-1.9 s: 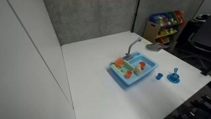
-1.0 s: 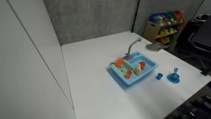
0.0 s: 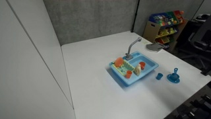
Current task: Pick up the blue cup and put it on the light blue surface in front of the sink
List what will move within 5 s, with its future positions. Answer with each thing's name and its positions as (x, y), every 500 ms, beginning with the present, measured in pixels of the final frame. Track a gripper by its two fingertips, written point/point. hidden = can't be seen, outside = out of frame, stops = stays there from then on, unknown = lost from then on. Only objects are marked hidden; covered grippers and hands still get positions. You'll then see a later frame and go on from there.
gripper: outside/(205, 51) (210, 53)/(193, 53) (204, 57)/(188, 56) (204, 57)/(188, 57) (200, 60)/(184, 60) (188, 65)/(175, 65) (182, 68)/(171, 70) (180, 70)/(169, 72) (178, 71)/(167, 73) (171, 71)/(161, 74) (166, 72)/(158, 75)

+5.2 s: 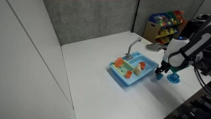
blue cup: (159, 76) (159, 76) (160, 76) (162, 72) (164, 68) (166, 65) (166, 64) (165, 64) (163, 61) (161, 61) (159, 61)
gripper: (165, 73)/(157, 76) (164, 73)/(157, 76) (161, 75)/(158, 77) (163, 74)/(160, 76) (167, 68)/(163, 69) (168, 64)/(164, 64) (168, 64)/(164, 64) (168, 63)/(163, 64) (165, 61)/(161, 61) (163, 60)/(159, 61) (161, 61)/(157, 61)

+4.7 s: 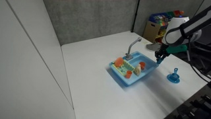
gripper: (162, 60)/(158, 61) (161, 61)/(157, 62) (160, 61)/(156, 62) (160, 61)/(155, 61) (159, 61)/(155, 61) (159, 61)/(155, 61) (162, 60)/(154, 61) (163, 60)/(153, 61) (163, 58)/(154, 60) (166, 57)/(158, 59) (172, 52)/(163, 54)

